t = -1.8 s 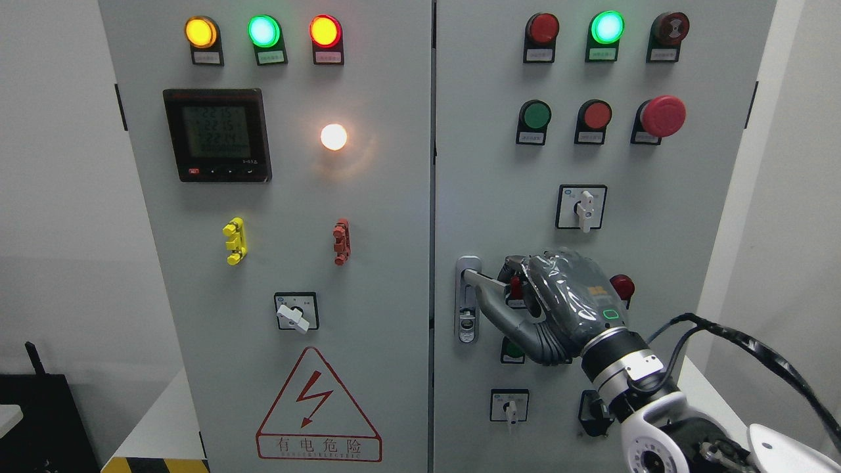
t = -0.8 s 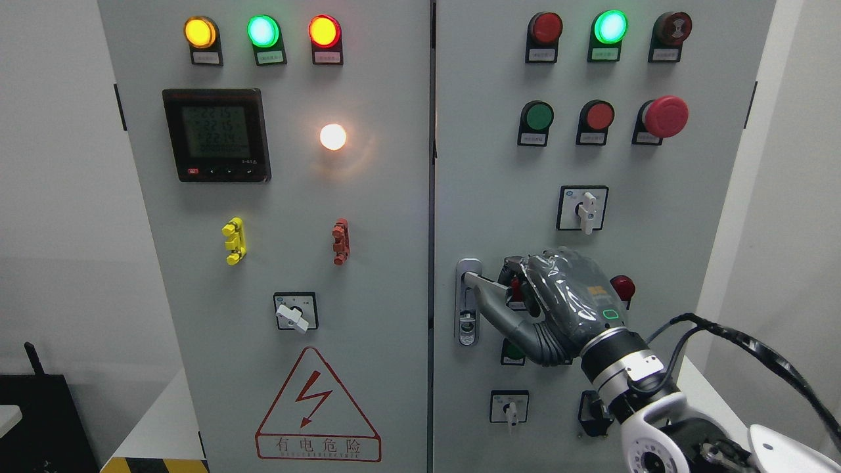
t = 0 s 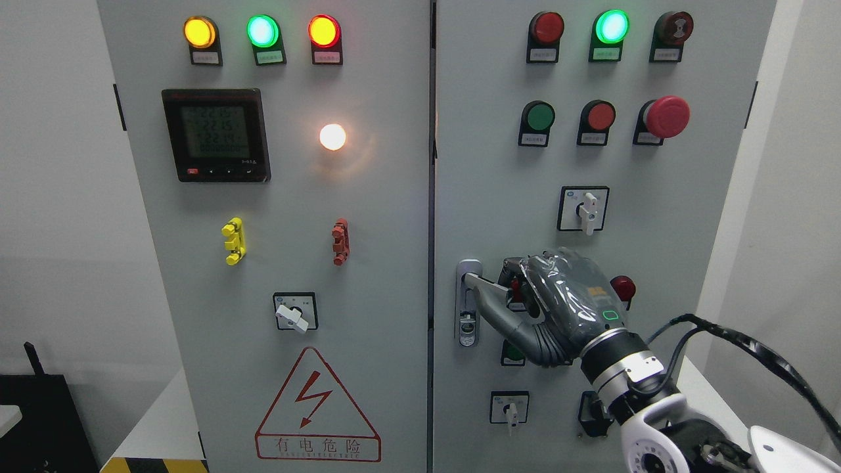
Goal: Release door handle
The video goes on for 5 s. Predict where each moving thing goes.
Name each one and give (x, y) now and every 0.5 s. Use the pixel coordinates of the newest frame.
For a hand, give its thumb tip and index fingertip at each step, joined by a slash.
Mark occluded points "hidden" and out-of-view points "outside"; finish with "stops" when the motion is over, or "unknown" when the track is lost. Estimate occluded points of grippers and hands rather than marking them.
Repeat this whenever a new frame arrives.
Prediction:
grey five-fingered robot hand: (480, 290)/(503, 276) (475, 290)/(501, 285) (474, 288)/(501, 285) (475, 285)/(502, 285) (476, 278)/(502, 286) (468, 273)/(494, 282) (458, 264)/(484, 274) (453, 252)/(479, 262) (443, 243)/(470, 250) (440, 233)/(466, 238) (440, 230)/(467, 234)

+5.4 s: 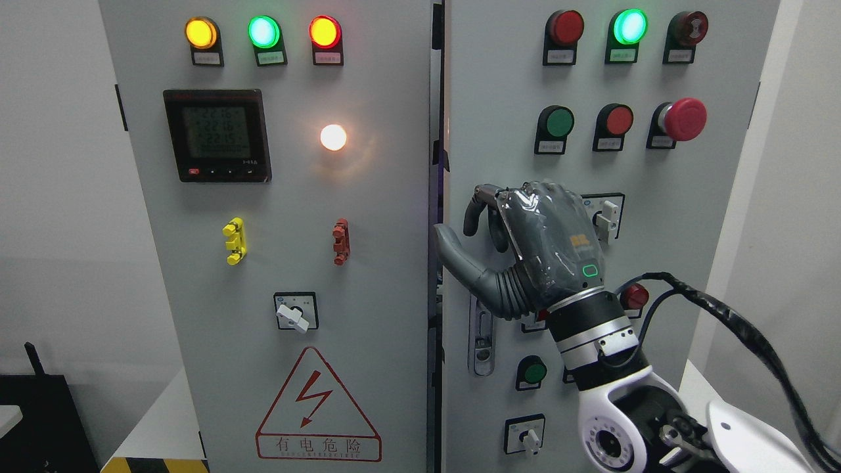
grey cabinet door with lever handle: (590, 230) (597, 231) (604, 233) (616, 234) (631, 235) (644, 236) stops
grey five-fingered robot hand: (440, 229)/(469, 233) (449, 216)/(484, 222) (453, 222)/(491, 231) (477, 205)/(518, 221) (502, 179)/(552, 201) (579, 117)/(626, 153) (698, 57)/(732, 111) outside outside outside outside

